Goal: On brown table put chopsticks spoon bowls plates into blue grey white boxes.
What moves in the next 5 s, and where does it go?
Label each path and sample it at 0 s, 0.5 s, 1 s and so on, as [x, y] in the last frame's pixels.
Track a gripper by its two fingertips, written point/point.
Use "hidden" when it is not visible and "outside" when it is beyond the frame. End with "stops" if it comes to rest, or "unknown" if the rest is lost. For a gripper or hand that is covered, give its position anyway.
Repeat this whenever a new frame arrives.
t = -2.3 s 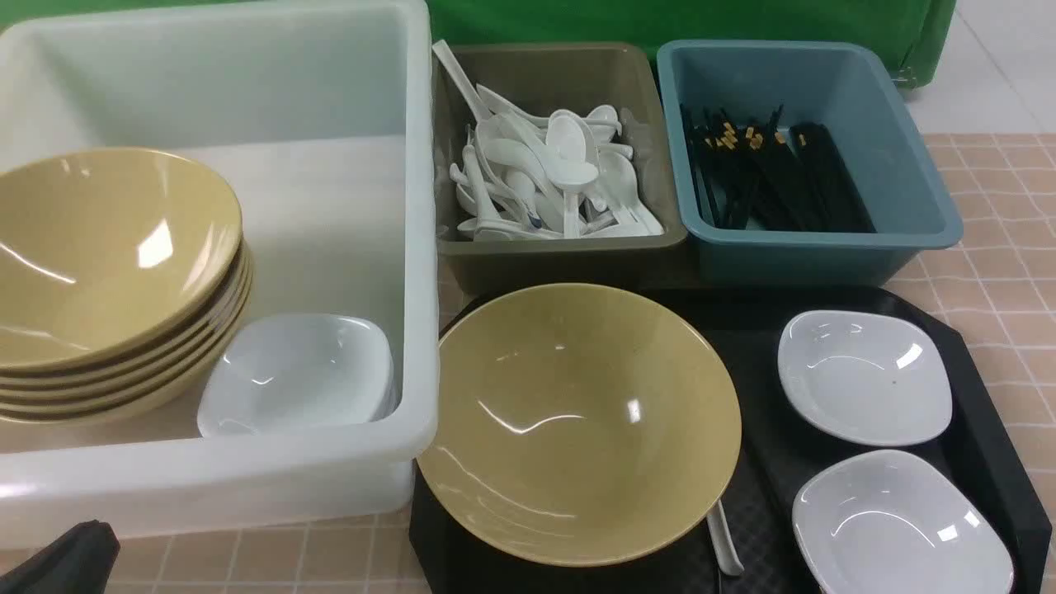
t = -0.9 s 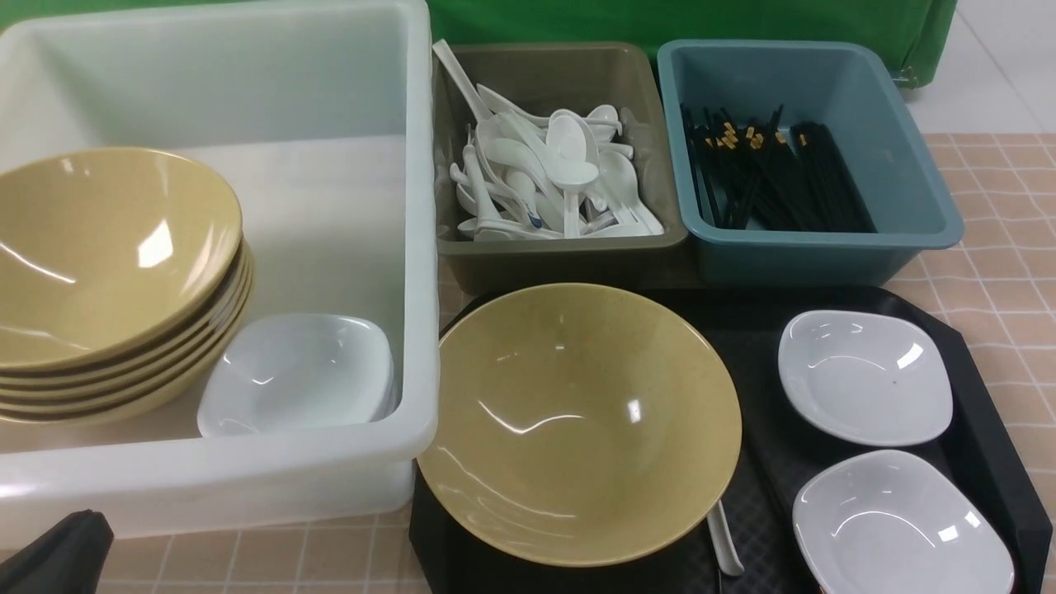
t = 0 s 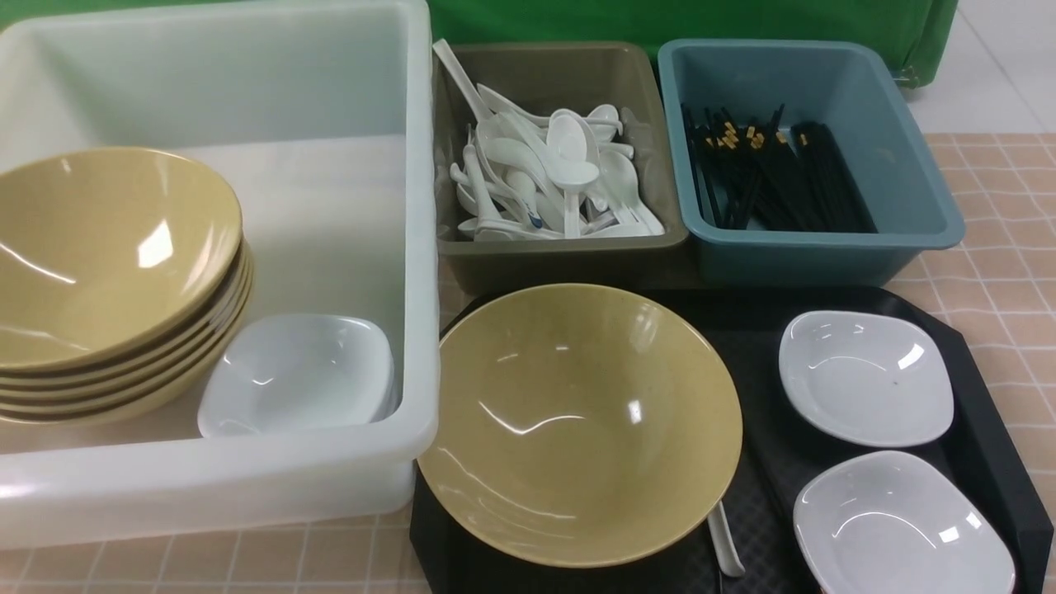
large yellow bowl: [579, 424] [579, 424] [579, 424] [595, 430] [611, 431] [615, 429] [641, 416] [304, 273] [68, 196] [79, 234] [73, 243]
white soup spoon: [696, 427] [696, 427] [696, 427] [696, 449] [696, 464] [696, 464] hidden hidden [696, 427] stops
robot's left gripper: outside [58, 103]/[59, 103] [580, 306]/[581, 306] [673, 416]/[673, 416] [804, 376]/[813, 379] [540, 289]/[587, 330] [548, 319]/[561, 332] outside outside outside outside
robot's right gripper: outside outside [1027, 499]/[1032, 496] [1019, 495]/[1024, 491] [1017, 495]/[1024, 491] [1017, 495]/[1024, 491] [1017, 495]/[1025, 490] [1016, 495]/[1026, 490] [1016, 492]/[1027, 486] [1000, 505]/[1018, 497] [934, 507]/[997, 480]

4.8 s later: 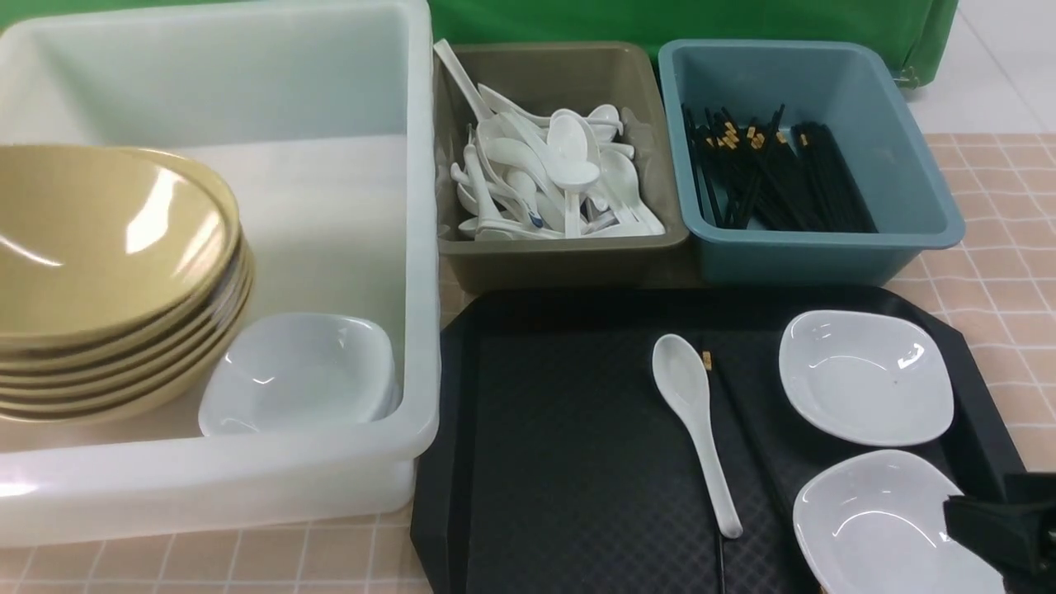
small white dish: [903, 533] [903, 533] [917, 528] [917, 528] [894, 526] [549, 158] [340, 339] [295, 376] stops
small white dish: [865, 378] [865, 378] [865, 378] [865, 378] [865, 378] [865, 378] [865, 378] [865, 378] [838, 398] [812, 419] [812, 419]
black chopstick with gold band: [776, 483] [776, 483] [776, 483] [776, 483] [764, 483] [744, 483] stops
robot's left gripper: outside [179, 94]/[181, 94] [50, 378]/[51, 378] outside outside outside stops
robot's right gripper: [952, 522]/[1009, 499] [918, 507]/[979, 478] [919, 529]/[941, 518] [937, 467]/[974, 444] [937, 505]/[960, 494] [617, 141]/[625, 140] [354, 296]/[380, 279] [685, 267]/[713, 245] [872, 366]/[875, 365] [759, 408]/[766, 406] [838, 398]/[881, 392]

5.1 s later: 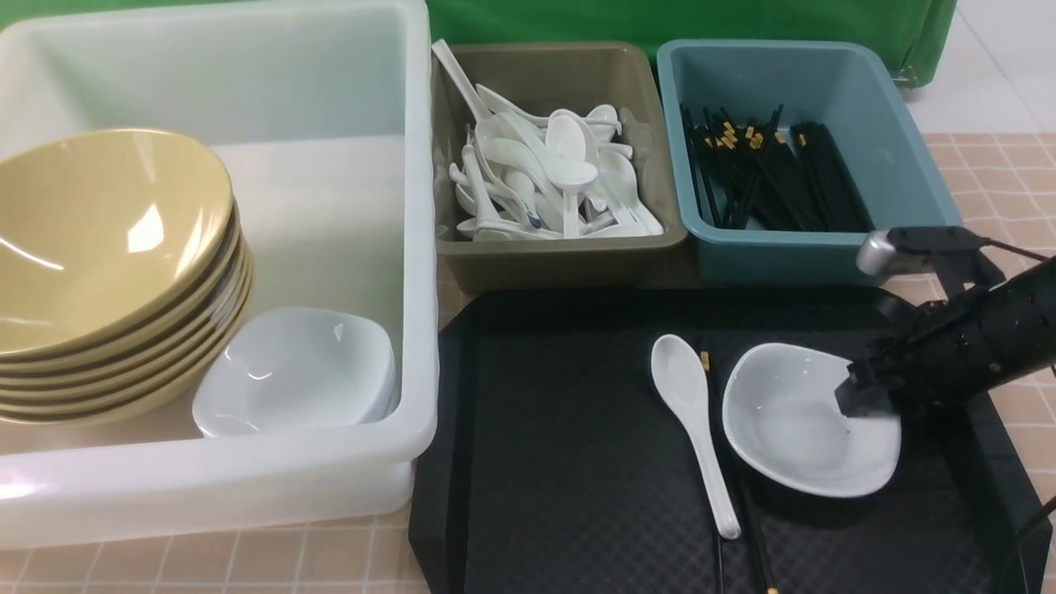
small white dish: [812, 419] [675, 261] [302, 353] [292, 366] stops
white soup spoon: [696, 427] [696, 427] [696, 427] [696, 427] [696, 427] [688, 304] [625, 173] [569, 153] [557, 159] [548, 163] [548, 163]
black chopstick with gold band: [744, 483] [744, 483] [744, 483] [744, 483] [744, 483] [832, 468] [908, 454] [908, 455] [910, 456] [909, 405] [900, 100]
black chopstick with gold band: [714, 475] [714, 475] [714, 475] [714, 475] [714, 475] [754, 470] [774, 465] stops
robot's right gripper: [840, 406]/[871, 402] [725, 224]/[731, 222] [341, 308]/[359, 291] [628, 324]/[663, 293] [679, 389]/[713, 367] [689, 338]/[695, 334] [610, 9]/[621, 5] [753, 239]/[790, 223] [871, 415]/[906, 405] [886, 452]/[894, 449] [905, 33]/[916, 31]

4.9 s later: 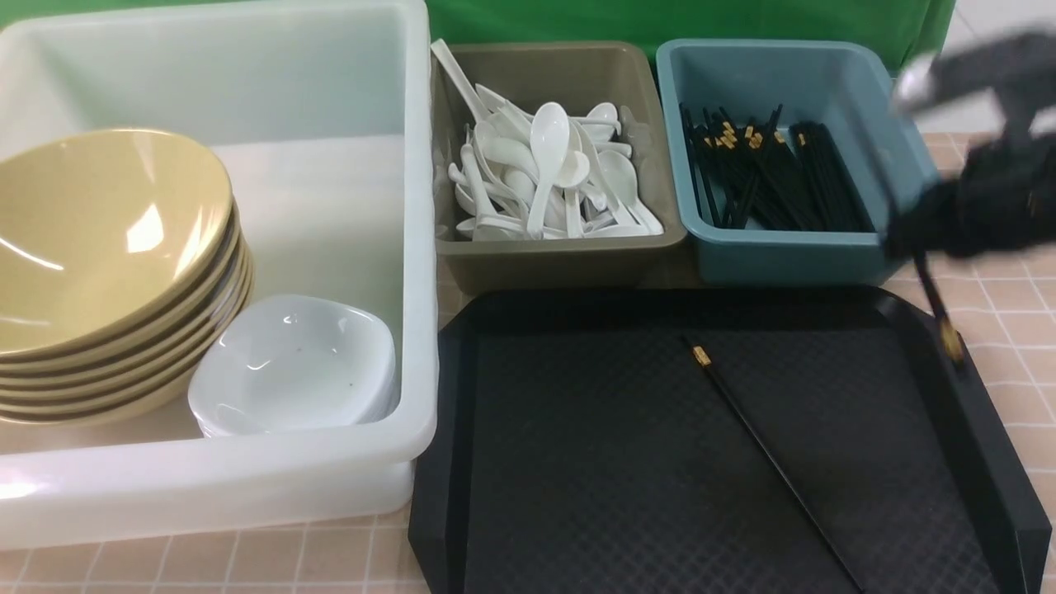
black chopstick with gold band: [901, 214] [816, 96] [742, 168] stops
black chopstick with gold band: [774, 465] [774, 465] [772, 408] [769, 299] [760, 215] [748, 162] [752, 173] stops
robot's right gripper: [897, 208]/[906, 205] [787, 104]/[832, 95] [701, 398]/[744, 376] [720, 409]/[727, 404] outside outside outside [1041, 533]/[1046, 532] outside outside outside

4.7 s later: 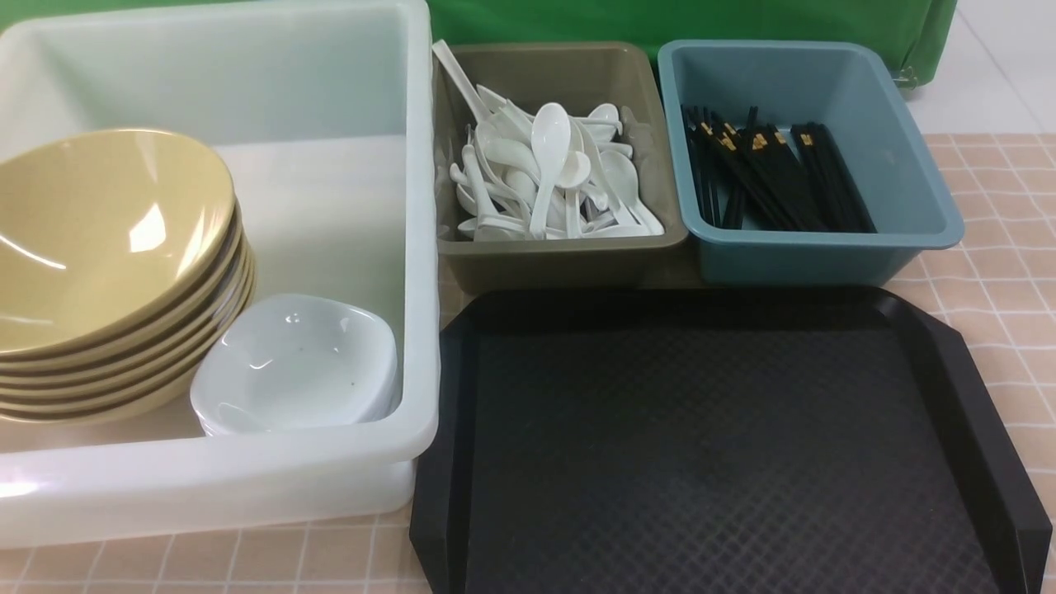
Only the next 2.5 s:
robot's left gripper: outside outside [72, 535]/[73, 535] stops

